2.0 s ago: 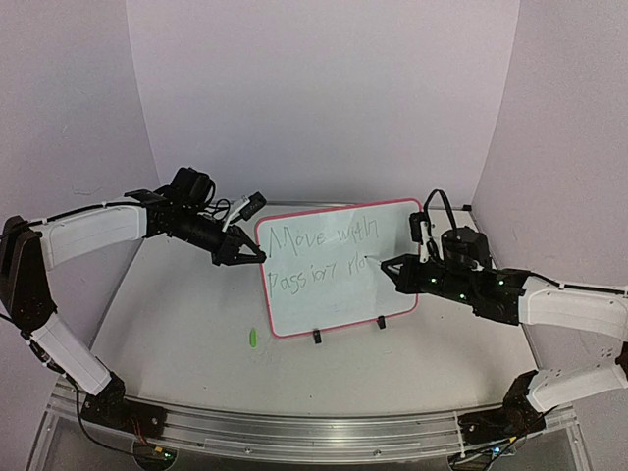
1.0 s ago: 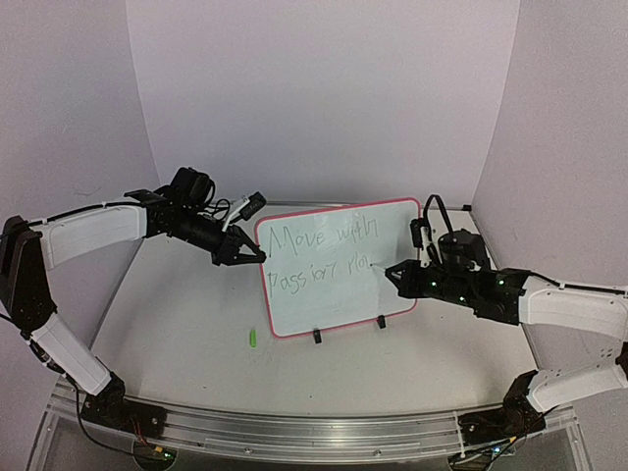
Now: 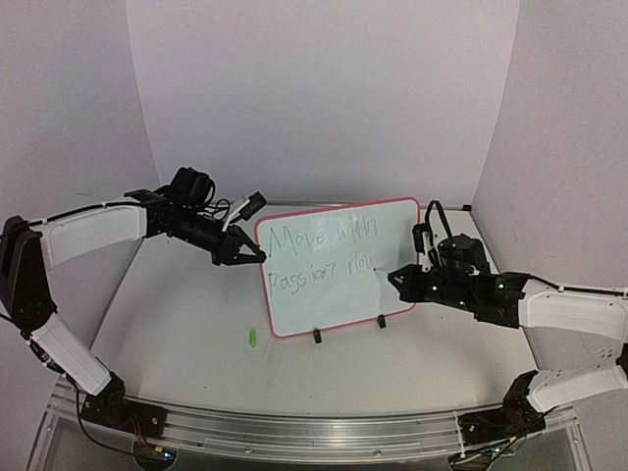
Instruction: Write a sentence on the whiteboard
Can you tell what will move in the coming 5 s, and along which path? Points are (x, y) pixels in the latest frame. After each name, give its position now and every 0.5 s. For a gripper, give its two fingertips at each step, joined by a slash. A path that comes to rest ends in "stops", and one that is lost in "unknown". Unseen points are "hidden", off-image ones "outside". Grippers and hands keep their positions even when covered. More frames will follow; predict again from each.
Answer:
white marker pen: (395, 277) (397, 267) (402, 267) (404, 274) (403, 277) (403, 277) (412, 270) (420, 265) (421, 266) (419, 271) (420, 280)
left gripper: (263, 260)/(265, 255) (263, 260)/(265, 255) (263, 260)/(265, 255) (263, 260)/(265, 255) (263, 260)/(265, 255) (263, 260)/(265, 255) (263, 260)/(265, 255) (262, 265)/(264, 259) (251, 269)/(253, 263) (229, 277)/(229, 272) (244, 323)/(246, 317)
right gripper: (388, 278)/(389, 274) (390, 268)/(390, 264) (394, 268)/(395, 264) (396, 275)/(397, 271) (395, 278)/(396, 274) (395, 278)/(396, 274) (404, 270)/(405, 266) (412, 266)/(413, 262) (414, 266)/(415, 263) (412, 271)/(413, 267) (413, 281)/(414, 276)

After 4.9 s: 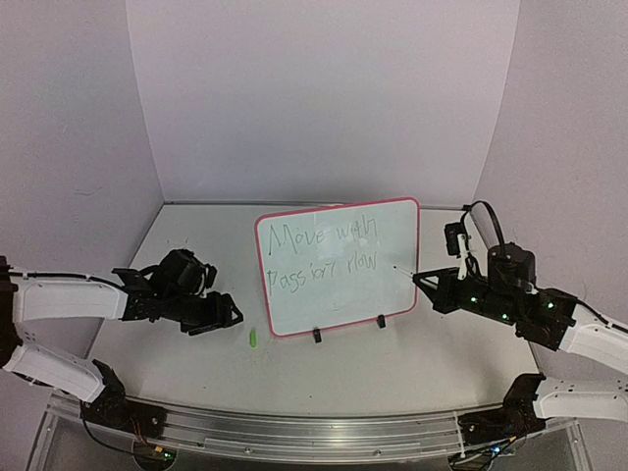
white marker pen: (419, 279) (422, 284) (424, 286) (426, 289) (425, 289) (425, 289) (423, 292) (422, 293) (421, 296) (409, 298) (377, 301)
green marker cap: (252, 338) (252, 338) (247, 341) (241, 346) (238, 351) (241, 353) (249, 355) (252, 355) (255, 358) stops
left gripper: (241, 320)/(241, 314) (252, 331)/(259, 327) (245, 337)/(252, 334) (237, 343)/(245, 341) (233, 350)/(242, 346) (239, 356)/(248, 350) (247, 364)/(253, 358) (247, 364)/(252, 358) (251, 363)/(257, 354) (253, 365)/(259, 354) (256, 363)/(259, 357)
right gripper: (412, 280)/(413, 275) (415, 284)/(416, 280) (417, 286)/(418, 282) (419, 289)/(420, 284) (418, 289)/(419, 285) (418, 290)/(419, 285) (415, 293)/(416, 288) (414, 294)/(415, 289) (412, 296)/(413, 292) (400, 298)/(401, 294) (371, 304)/(371, 300)

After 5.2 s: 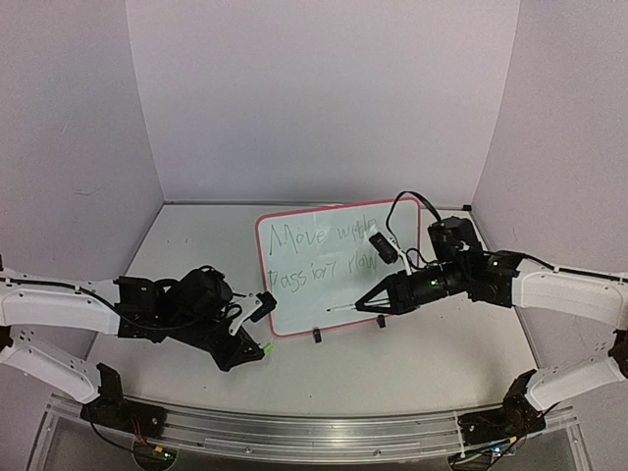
white marker pen: (360, 305) (350, 329) (352, 328) (350, 329) (347, 333) (344, 337) (340, 337) (337, 337) (338, 339) (341, 343) (341, 344)
green marker cap: (264, 350) (296, 334) (298, 345) (300, 351) (302, 352) (303, 351) (304, 350) (303, 349) (307, 351) (314, 354) (315, 356)
left gripper: (262, 357)/(264, 352) (292, 340)/(294, 335) (293, 351)/(295, 345) (296, 357)/(298, 351) (298, 358)/(300, 352) (299, 357)/(301, 351) (300, 356)/(302, 350) (299, 356)/(301, 350) (303, 357)/(305, 351) (309, 360)/(312, 355) (311, 362)/(314, 357)
right gripper: (356, 309)/(355, 304) (349, 333)/(347, 328) (351, 332)/(349, 327) (349, 332)/(347, 327) (346, 336)/(344, 331) (342, 340)/(340, 335) (337, 340)/(335, 335) (334, 340)/(332, 336) (335, 343)/(332, 339) (336, 347)/(334, 342) (336, 349)/(334, 344)

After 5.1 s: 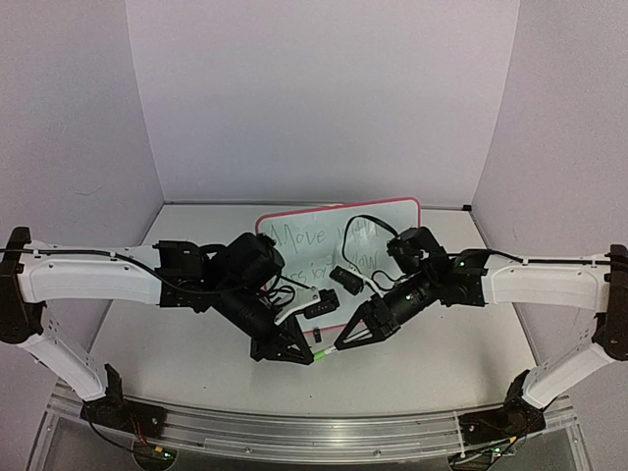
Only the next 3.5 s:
white marker pen: (341, 344) (341, 345) (358, 337) (394, 329) (419, 335) (422, 338) stops
green marker cap: (315, 356) (315, 356) (332, 345) (373, 334) (398, 335) stops
left gripper: (311, 363)/(314, 357) (319, 351)/(321, 345) (302, 319)/(303, 312) (256, 279)/(257, 274) (231, 268)/(232, 263) (196, 265)/(198, 254) (172, 269)/(171, 251) (160, 274)/(155, 251)
right gripper: (337, 349)/(335, 344) (337, 350)/(335, 345) (353, 342)/(351, 337) (389, 332)/(387, 327) (430, 339)/(416, 333) (448, 305)/(449, 283) (462, 294)/(468, 269) (474, 294)/(476, 271)

